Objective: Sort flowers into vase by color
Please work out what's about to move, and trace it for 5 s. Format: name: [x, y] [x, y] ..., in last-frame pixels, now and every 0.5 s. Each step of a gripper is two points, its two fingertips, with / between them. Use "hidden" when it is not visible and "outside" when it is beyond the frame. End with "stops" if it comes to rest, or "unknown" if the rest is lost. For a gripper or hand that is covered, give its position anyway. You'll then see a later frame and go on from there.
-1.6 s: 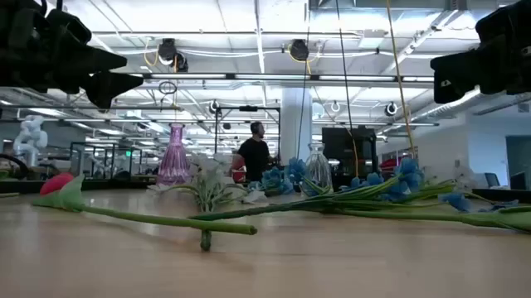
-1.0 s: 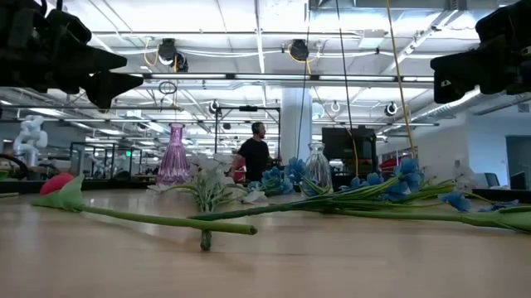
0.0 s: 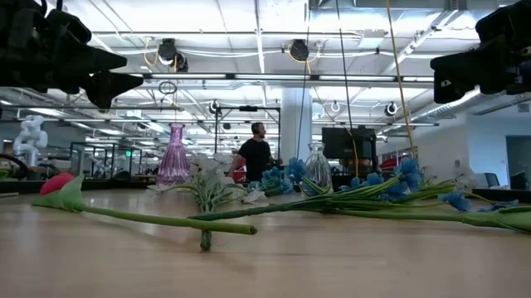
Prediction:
robot's left gripper: [139, 82]/[121, 64] [139, 82]/[121, 64] [138, 82]/[121, 64] [139, 82]/[122, 64] [139, 82]/[122, 64] [139, 77]/[122, 59] [140, 62]/[126, 37] [149, 56]/[145, 29] [177, 30]/[186, 2] [200, 5]/outside outside

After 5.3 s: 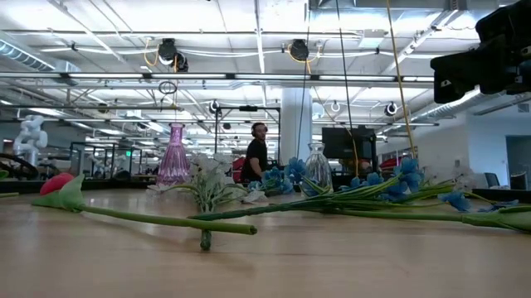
blue flower bunch: [265, 184] [265, 184] [265, 184] [265, 184] [265, 184] [265, 184] [265, 184] [267, 180] [261, 65] [222, 18] [199, 22]
white flower bunch: [207, 194] [207, 194] [207, 194] [207, 194] [207, 194] [207, 194] [207, 194] [197, 193] [184, 192] stops
robot's left gripper: outside outside outside [211, 0]/outside [261, 71]/[281, 51] [258, 140]/[282, 135] [253, 184]/[277, 182] [256, 179]/[258, 179] [258, 68]/[258, 67] [221, 11]/[222, 10] [194, 17]/[194, 17]

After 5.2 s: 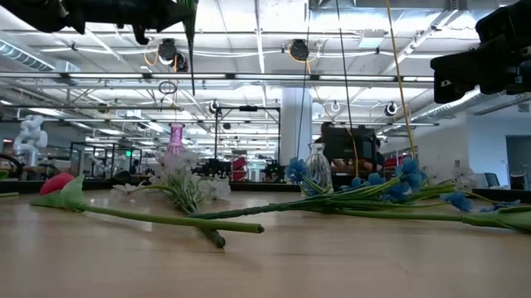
blue flower bunch: [190, 23] [188, 32] [186, 42] [184, 52] [180, 71] [177, 89] stops
robot's left gripper: [189, 12]/[190, 12] [188, 24]/[188, 24] [187, 36]/[187, 36] [183, 53]/[184, 52] [177, 78]/[178, 76] [177, 83]/[182, 77] [176, 79]/[180, 72] [156, 92]/[160, 85] [152, 88]/[158, 79] [149, 85]/[157, 71] [146, 88]/[155, 74]
robot's right gripper: [431, 65]/[431, 65] [431, 65]/[431, 65] [431, 65]/[431, 65] [431, 65]/[431, 65] [431, 65]/[431, 65] [431, 65]/[431, 65] [431, 65]/[431, 65] [431, 65]/[431, 65] [431, 65]/[431, 65] [431, 65]/[431, 65] [415, 77]/[415, 77]

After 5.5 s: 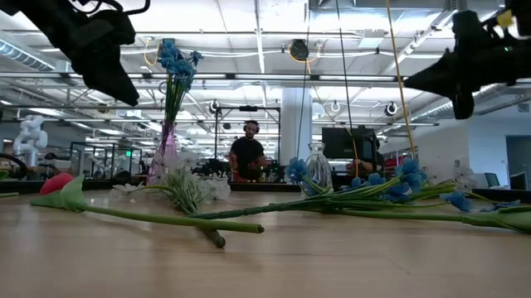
white flower bunch: [433, 185] [433, 185] [433, 185] [433, 185] [433, 185] [432, 185] [416, 172] [381, 138] [347, 88] [315, 46] [311, 55]
robot's left gripper: [134, 102]/[135, 96] [134, 93]/[134, 87] stops
robot's right gripper: [403, 84]/[403, 84] [385, 87]/[385, 87] [404, 132]/[404, 132] [414, 157]/[428, 157] [404, 175]/[439, 179] [410, 203]/[446, 203] [416, 203]/[418, 204] [374, 156]/[375, 156] [340, 101]/[340, 102] [304, 67]/[304, 67] [306, 69]/[306, 69]

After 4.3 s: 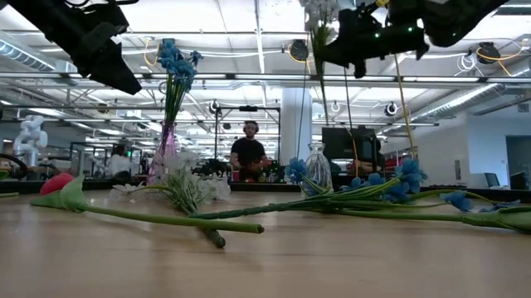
white flower bunch: [320, 41] [308, 53] [317, 57] [325, 61] [314, 84] [309, 93] [317, 96] [300, 113] [296, 115] stops
robot's right gripper: [312, 56]/[312, 57] [301, 67]/[301, 67] [321, 57]/[321, 58] [317, 76]/[317, 76] [307, 101]/[307, 101] [303, 114]/[304, 115] [315, 113]/[318, 116] [333, 106]/[336, 111] [344, 89]/[346, 93] [349, 97]/[350, 100] [349, 98]/[351, 101]

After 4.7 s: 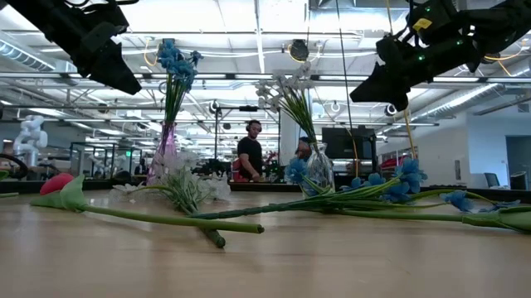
robot's left gripper: [134, 90]/[138, 87] [134, 90]/[138, 87] [134, 90]/[138, 87] [134, 90]/[138, 87] [134, 90]/[138, 87] [134, 90]/[138, 87] [134, 90]/[138, 87] [136, 90]/[138, 84] [144, 82]/[148, 73] [145, 87]/[149, 80] [147, 85]/[148, 82]
robot's right gripper: [349, 97]/[350, 100] [352, 103]/[353, 106] [353, 102]/[353, 102] [378, 90]/[378, 90] [446, 90]/[446, 90] [473, 99]/[473, 99] [474, 135]/[474, 135] [466, 136]/[466, 136] [505, 148]/[505, 148] outside outside

